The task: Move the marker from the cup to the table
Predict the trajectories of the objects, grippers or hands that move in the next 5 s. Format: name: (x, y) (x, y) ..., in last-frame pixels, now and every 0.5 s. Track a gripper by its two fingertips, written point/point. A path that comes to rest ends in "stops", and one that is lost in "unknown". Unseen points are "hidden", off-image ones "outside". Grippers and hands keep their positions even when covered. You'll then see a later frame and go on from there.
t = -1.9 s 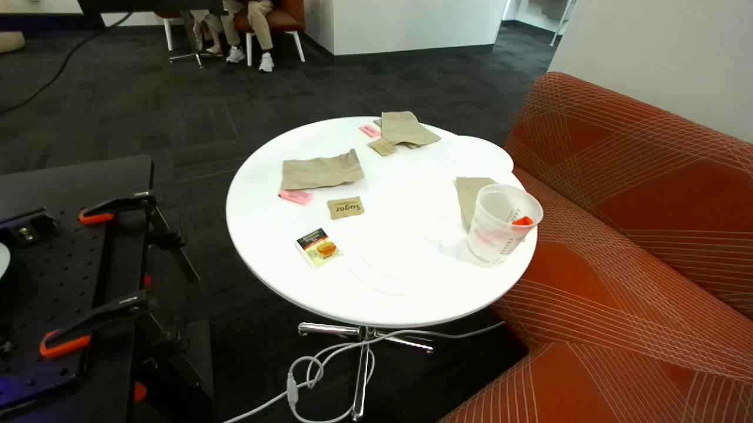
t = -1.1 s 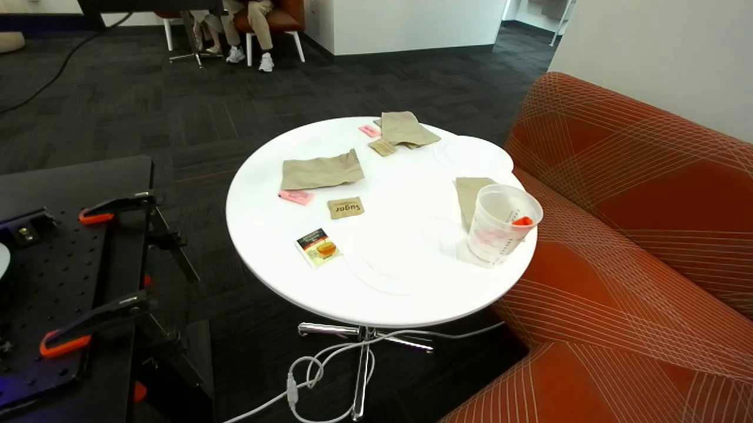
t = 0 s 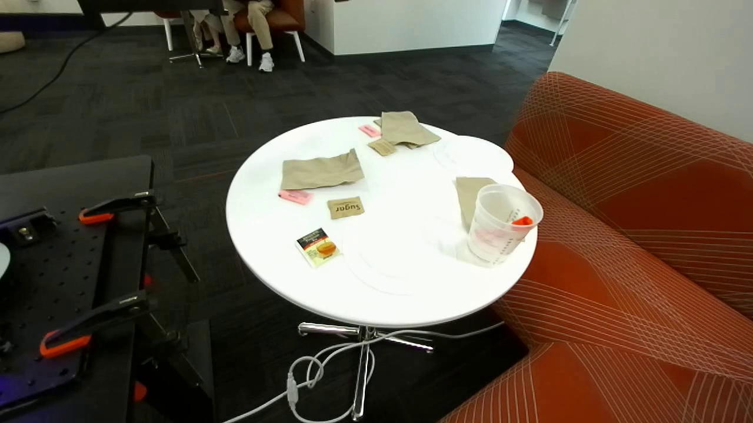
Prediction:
gripper: (348, 0)/(345, 1) (393, 37)/(407, 31) (426, 47)/(461, 40) (436, 59)/(480, 52) (452, 65)/(505, 55) (480, 114)/(531, 105) (486, 143)/(531, 134) (499, 163)/(542, 149) (496, 187)/(535, 173) (504, 193)/(518, 188) (494, 196)/(509, 190)

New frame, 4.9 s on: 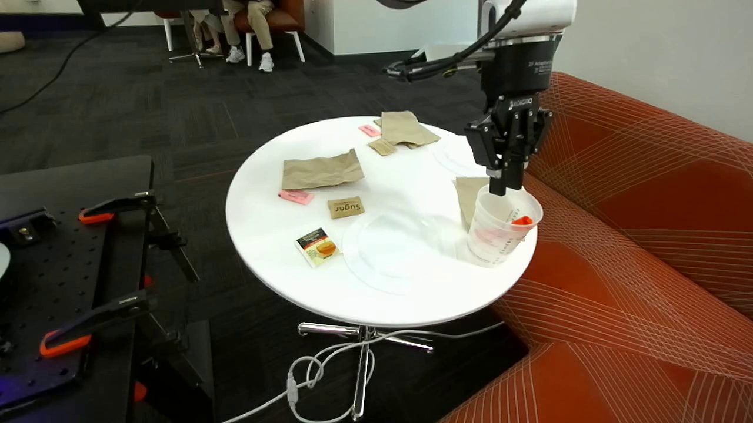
gripper: (498, 194)/(512, 188) (487, 201)/(501, 195) (487, 206)/(505, 198) (492, 207)/(510, 198) (494, 206)/(511, 198) (499, 195)/(517, 186) (515, 189)/(531, 180) (518, 205)/(534, 196) (517, 218)/(534, 210) (511, 226)/(527, 217) (512, 227)/(519, 223)

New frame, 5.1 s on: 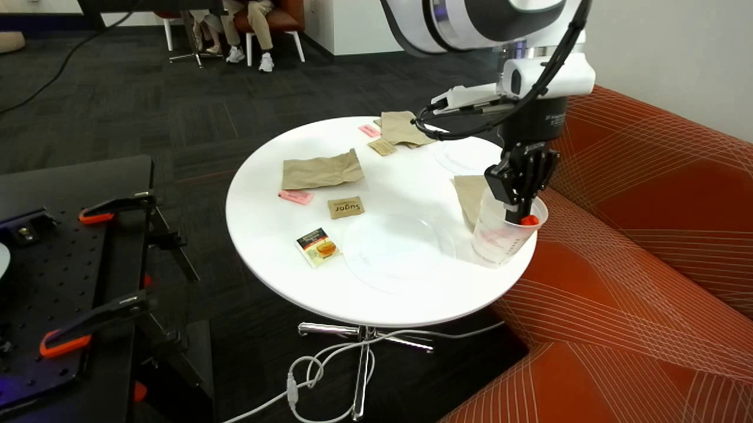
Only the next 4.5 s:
red and white marker: (508, 228) (517, 218) (536, 169) (555, 117) (491, 99) (431, 100) (391, 118) (371, 139) (368, 155) (371, 170)
gripper: (513, 225)/(519, 221) (523, 212)/(529, 208) (555, 165)/(561, 161) (567, 103)/(573, 98) (500, 76)/(505, 72) (432, 87)/(435, 84) (394, 112)/(398, 109) (379, 134)/(382, 131) (376, 150)/(380, 146) (383, 146)/(393, 133)

